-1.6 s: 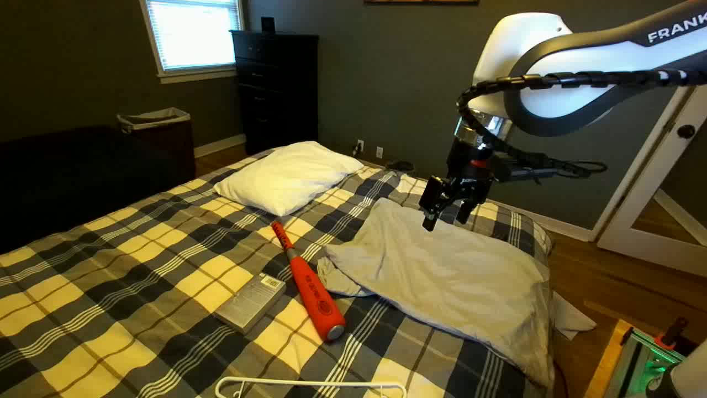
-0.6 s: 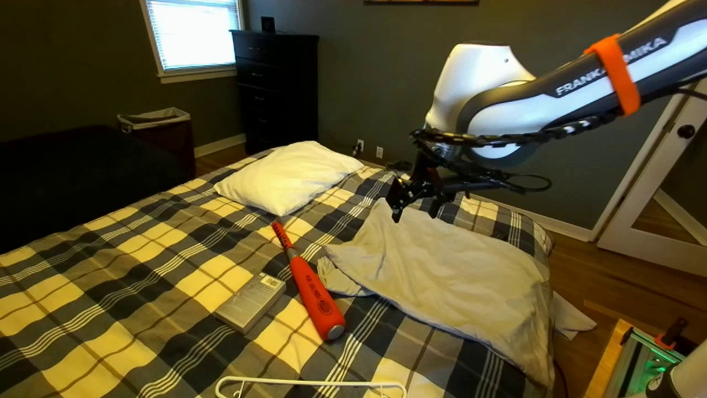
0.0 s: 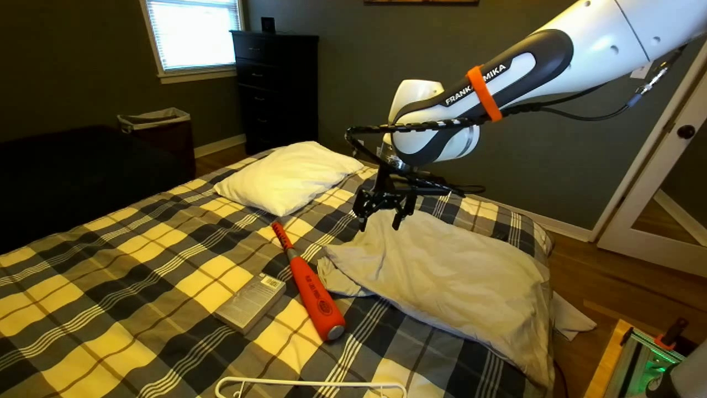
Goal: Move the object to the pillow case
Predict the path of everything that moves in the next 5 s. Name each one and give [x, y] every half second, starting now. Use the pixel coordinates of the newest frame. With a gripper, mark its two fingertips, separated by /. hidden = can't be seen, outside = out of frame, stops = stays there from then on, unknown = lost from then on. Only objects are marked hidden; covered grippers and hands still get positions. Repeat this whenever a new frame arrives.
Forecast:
red toy baseball bat: [312, 289] [312, 289] [312, 289] [312, 289] [312, 289] [312, 289] [309, 286] [305, 284] [302, 281] [313, 266] [334, 228]
gripper: [394, 228]/[363, 230] [390, 219]/[362, 224] [368, 231]/[346, 240] [360, 241]/[338, 251] [340, 242]/[319, 253] [318, 259]/[298, 272] [315, 271]/[299, 282] [312, 273]/[301, 280] [305, 265]/[294, 273] [306, 258]/[296, 267] [328, 214]/[319, 224]

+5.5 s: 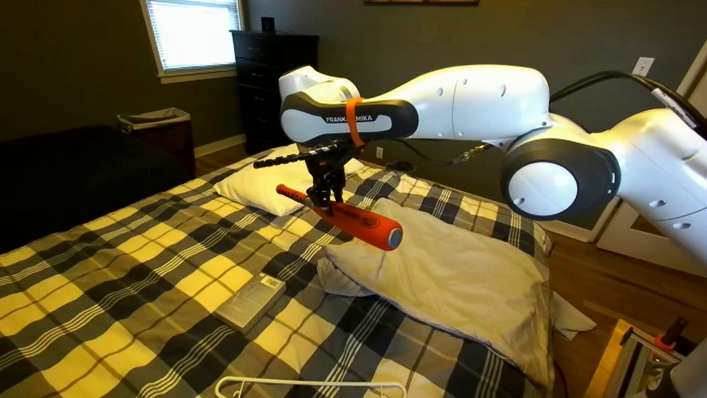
red toy baseball bat: [347, 219] [341, 198] [381, 188] [405, 188] [410, 187] [430, 181] [471, 210] [471, 220] [472, 230] [468, 237] [460, 241]
gripper: [341, 204]/[332, 214] [335, 184]/[326, 193] [373, 175]/[367, 186] [395, 174]/[389, 185] [399, 175]/[395, 186] [423, 170]/[424, 181] [462, 198]/[463, 208] [464, 201]/[467, 211] [471, 217]/[473, 227] [465, 232]/[466, 242] [460, 238]/[461, 248]

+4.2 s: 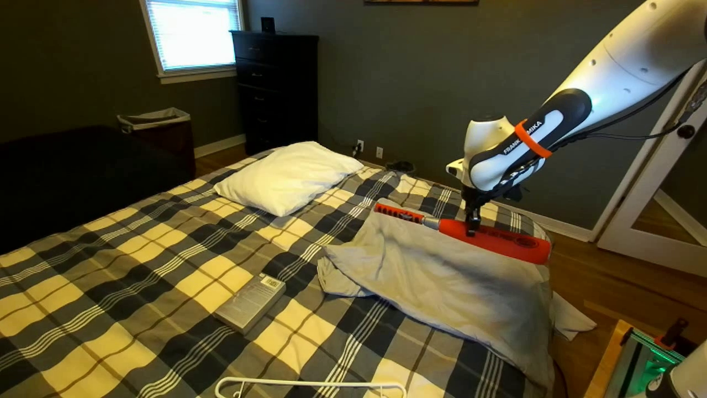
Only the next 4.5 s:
red toy baseball bat: [473, 234] [465, 239] [457, 243] [449, 247] [440, 251] [440, 259] [448, 258] [452, 257] [453, 257] [454, 264]
gripper: [469, 224]/[470, 234] [463, 235]/[465, 245] [456, 239]/[457, 249] [446, 237]/[448, 247] [435, 238]/[434, 249] [436, 252]/[435, 264] [447, 248]/[447, 260] [449, 253]/[451, 265] [450, 245]/[451, 258] [454, 239]/[454, 259]

